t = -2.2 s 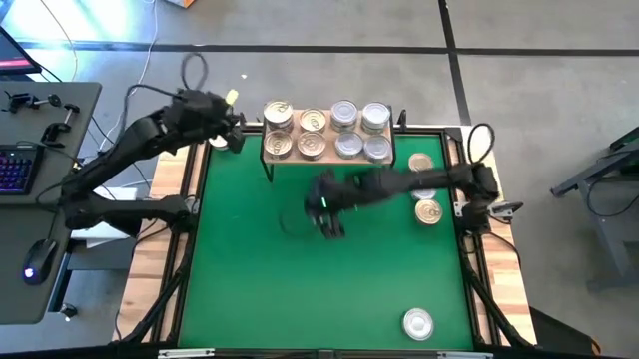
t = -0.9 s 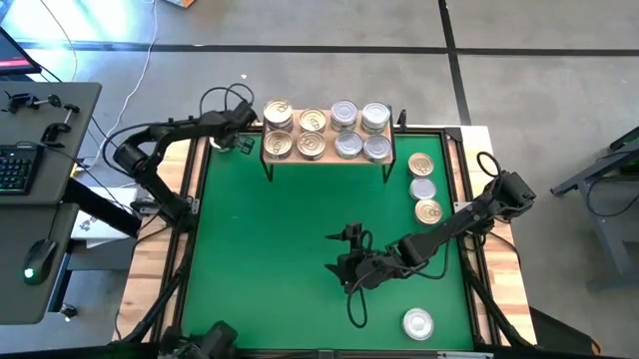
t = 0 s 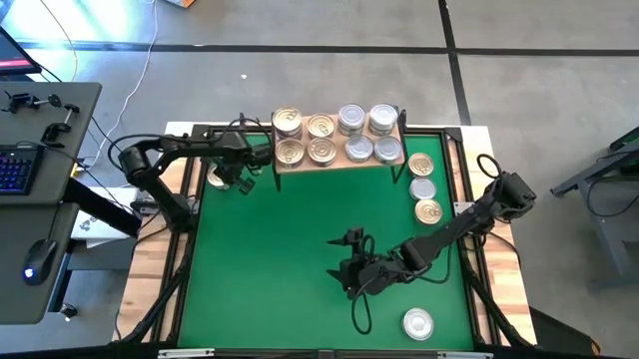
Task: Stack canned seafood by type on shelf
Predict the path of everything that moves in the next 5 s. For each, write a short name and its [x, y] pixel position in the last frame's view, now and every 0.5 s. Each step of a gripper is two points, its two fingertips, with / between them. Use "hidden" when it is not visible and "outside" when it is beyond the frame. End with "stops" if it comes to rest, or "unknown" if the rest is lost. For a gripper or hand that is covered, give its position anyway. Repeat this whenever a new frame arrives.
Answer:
gold-lidded can: [219, 176] [211, 185] hidden [265, 243] [283, 263] [292, 272] [292, 272] [297, 264] [298, 260] [303, 258] [305, 259]
robot's left gripper: [222, 180]/[222, 180] [207, 191]/[207, 191] [214, 200]/[214, 200] [242, 229]/[242, 229] [304, 269]/[304, 269] [289, 282]/[289, 282] [274, 290]/[274, 290] [292, 274]/[292, 274] [291, 277]/[291, 277] [281, 270]/[281, 270] [292, 259]/[292, 259]
robot's right gripper: [327, 269]/[327, 242] [328, 269]/[329, 241] [327, 269]/[328, 242] [350, 265]/[353, 238] [366, 259]/[371, 233] [353, 276]/[355, 250] [314, 280]/[311, 255] [302, 279]/[297, 255] [302, 272]/[299, 251] [312, 269]/[309, 249] [310, 271]/[307, 248]

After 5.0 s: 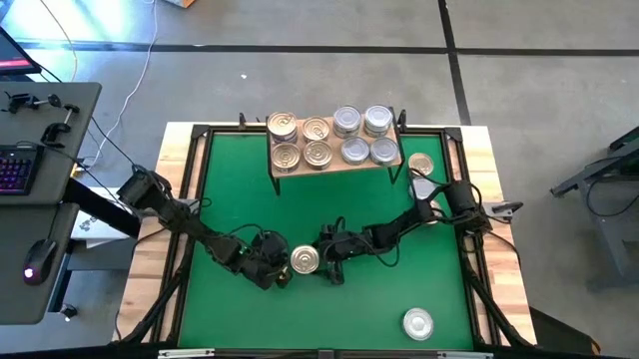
gold-lidded can: [305, 259] [305, 255] [308, 250] [312, 231] [313, 157] [310, 115] [312, 119] stops
robot's left gripper: [292, 259]/[292, 259] [295, 253]/[295, 253] [275, 253]/[275, 253] [289, 251]/[289, 251] [297, 161]/[297, 161] [311, 115]/[311, 115] [315, 118]/[315, 118] [317, 123]/[317, 123] [316, 123]/[316, 123] [313, 118]/[313, 118] [321, 163]/[321, 163]
robot's right gripper: [310, 271]/[307, 248] [305, 270]/[303, 245] [308, 262]/[310, 241] [314, 253]/[316, 229] [316, 158]/[325, 136] [309, 128]/[318, 109] [311, 132]/[321, 113] [314, 138]/[323, 116] [321, 131]/[332, 109] [343, 148]/[352, 121] [381, 248]/[386, 219]

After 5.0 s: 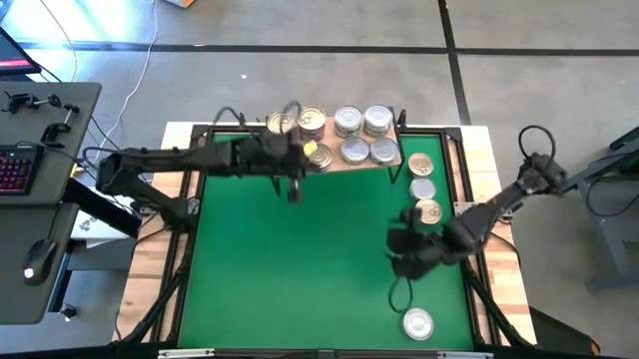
silver-lidded can: [417, 324] [417, 324] [380, 277] [351, 240] [351, 236] [350, 235] [350, 238] [351, 241] [353, 247] [361, 218] [380, 167]
robot's left gripper: [321, 163]/[321, 163] [350, 242]/[350, 242] [355, 253]/[355, 253] [338, 243]/[338, 243] [326, 231]/[326, 231] [338, 232]/[338, 232] [329, 234]/[329, 234] [328, 243]/[328, 243] [327, 246]/[327, 246] [315, 240]/[315, 240] [341, 177]/[341, 177]
robot's right gripper: [381, 248]/[386, 219] [415, 329]/[416, 312] [387, 300]/[387, 299] [380, 273]/[384, 262] [358, 246]/[367, 223] [349, 245]/[353, 221] [351, 252]/[355, 229] [353, 256]/[356, 233] [355, 260]/[359, 237] [354, 249]/[358, 224] [384, 164]/[400, 143]

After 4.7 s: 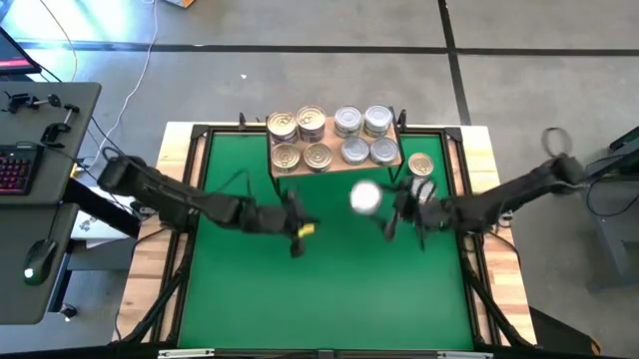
silver-lidded can: [365, 197] [389, 147] stops
gold-lidded can: hidden [428, 211] [428, 211] [428, 211] [428, 211] [428, 211] [428, 211] [428, 211] [428, 211] [416, 215] [395, 222]
robot's left gripper: [321, 224]/[321, 224] [363, 155]/[363, 155] [378, 145]/[378, 145] [384, 150]/[384, 150] [387, 148]/[387, 148] [383, 145]/[383, 145] [381, 146]/[381, 146] [395, 147]/[395, 147] [350, 214]/[350, 214] [328, 235]/[328, 235] [304, 220]/[304, 220]
robot's right gripper: [361, 214]/[371, 190] [386, 155]/[401, 136] [381, 160]/[393, 141] [379, 154]/[393, 135] [381, 155]/[395, 136] [382, 157]/[396, 137] [389, 154]/[403, 135] [396, 173]/[410, 152] [404, 216]/[418, 198] [419, 217]/[426, 209] [411, 216]/[412, 215]

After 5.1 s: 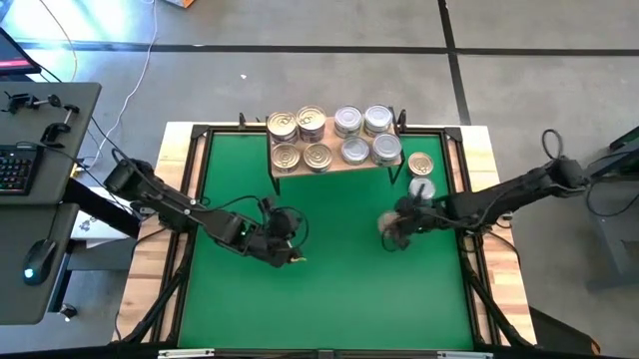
gold-lidded can: [391, 223] [359, 238] [359, 238] [359, 238] [359, 238] [359, 238] [358, 237] [352, 231] stops
robot's left gripper: [302, 218]/[302, 218] [300, 234]/[300, 234] [311, 243]/[311, 243] [313, 234]/[313, 234] [314, 250]/[314, 250] [324, 256]/[324, 256] [325, 256]/[325, 256] [322, 253]/[322, 253] [327, 229]/[327, 229] [344, 232]/[344, 232] [339, 234]/[339, 234]
robot's right gripper: [395, 223]/[395, 222] [368, 236]/[368, 235] [382, 249]/[382, 248] [383, 258]/[384, 252] [379, 272]/[382, 251] [372, 274]/[374, 252] [368, 270]/[368, 249] [361, 263]/[361, 242] [363, 245]/[366, 225] [356, 245]/[357, 225] [359, 245]/[360, 226]

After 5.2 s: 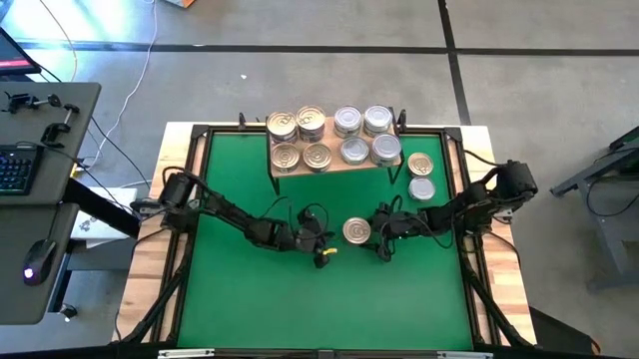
gold-lidded can: [356, 230] [351, 232] [349, 232] [347, 232] [343, 236] [330, 221] [316, 147] stops
robot's left gripper: [335, 234]/[335, 234] [334, 233]/[334, 233] [334, 233]/[334, 233] [336, 232]/[336, 232] [325, 234]/[325, 234] [306, 223]/[306, 223] [314, 159]/[314, 159] [319, 147]/[319, 147] stops
robot's right gripper: [359, 247]/[360, 227] [356, 247]/[357, 227] [351, 247]/[353, 223] [346, 246]/[348, 222] [343, 248]/[345, 227] [329, 237]/[333, 214] [316, 162]/[323, 139] [317, 165]/[324, 141] [319, 162]/[327, 138] [327, 154]/[337, 128] [362, 175]/[372, 145]

